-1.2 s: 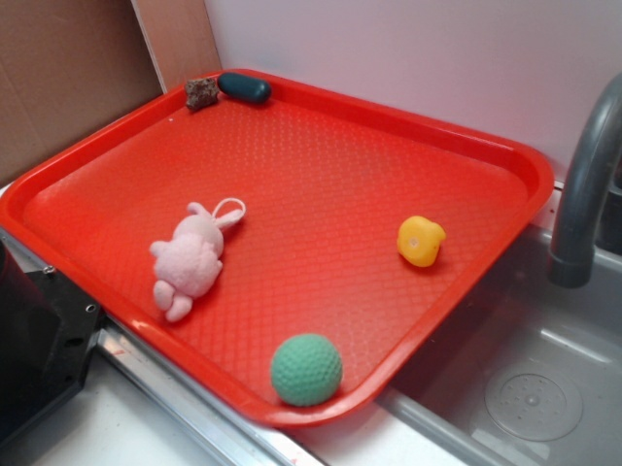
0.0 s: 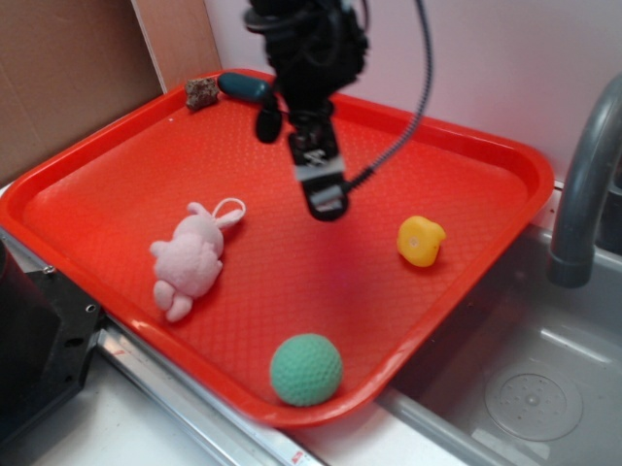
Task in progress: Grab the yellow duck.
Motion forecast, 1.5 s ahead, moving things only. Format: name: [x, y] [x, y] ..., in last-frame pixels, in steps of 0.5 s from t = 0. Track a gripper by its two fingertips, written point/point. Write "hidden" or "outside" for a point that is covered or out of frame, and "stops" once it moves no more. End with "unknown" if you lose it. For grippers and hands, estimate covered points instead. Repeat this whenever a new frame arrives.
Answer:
yellow rubber duck: [421, 241] hidden [380, 216] [286, 99]
robot's right gripper: [326, 149]/[338, 198] [430, 208]/[434, 269] [440, 234]/[439, 280] [310, 110]/[323, 131]

